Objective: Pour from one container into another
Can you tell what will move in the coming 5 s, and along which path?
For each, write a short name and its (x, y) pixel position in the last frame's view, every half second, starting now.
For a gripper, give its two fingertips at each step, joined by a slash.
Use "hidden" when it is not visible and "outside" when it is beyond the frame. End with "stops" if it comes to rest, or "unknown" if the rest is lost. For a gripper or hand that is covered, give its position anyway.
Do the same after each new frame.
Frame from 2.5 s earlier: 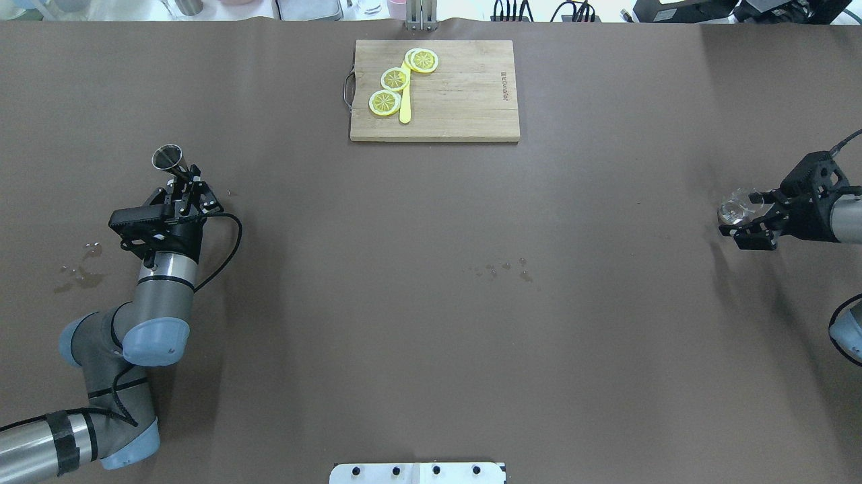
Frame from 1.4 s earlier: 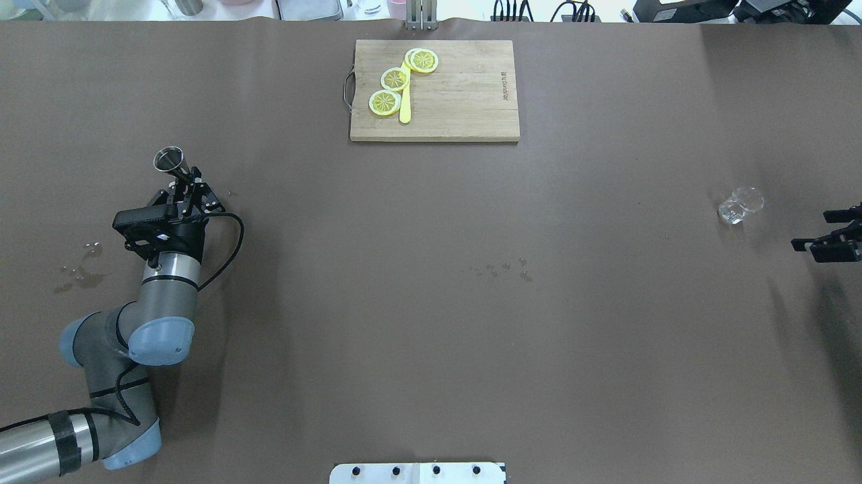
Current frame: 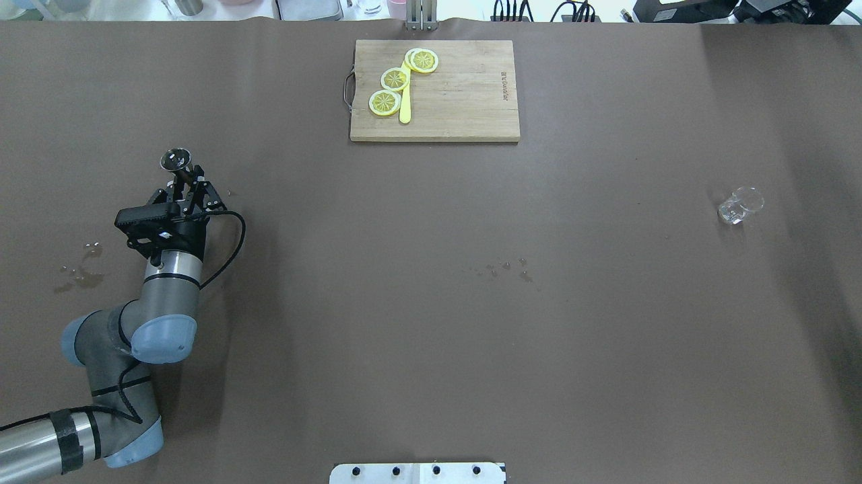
robot's left gripper: (185, 170)/(201, 168) (185, 169)/(202, 167) (183, 170)/(204, 166) (177, 170)/(209, 165) (166, 172)/(215, 165) (156, 164)/(207, 156) (145, 154)/(198, 145) (100, 129)/(159, 121) (107, 96)/(169, 96) (140, 106)/(196, 123) (140, 89)/(190, 118)

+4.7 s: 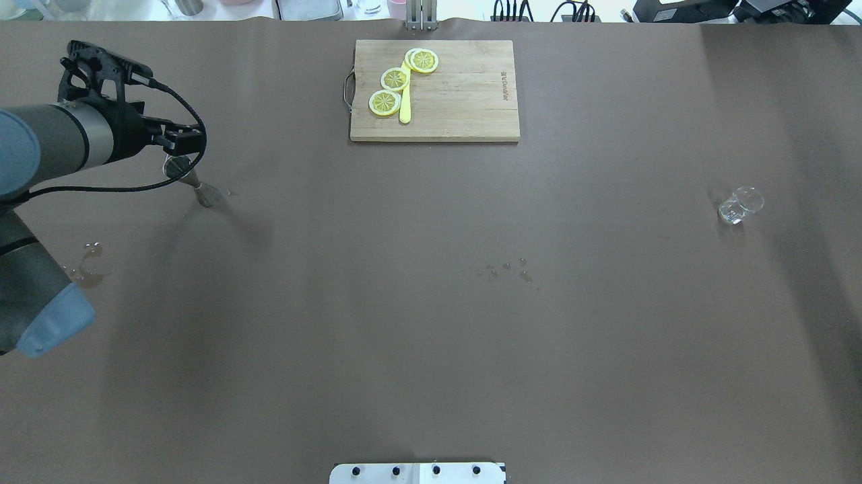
robot's left gripper: (146, 107)/(200, 129) (129, 81)/(179, 113) (58, 55)/(109, 85) outside/(34, 93) outside outside outside outside outside stops

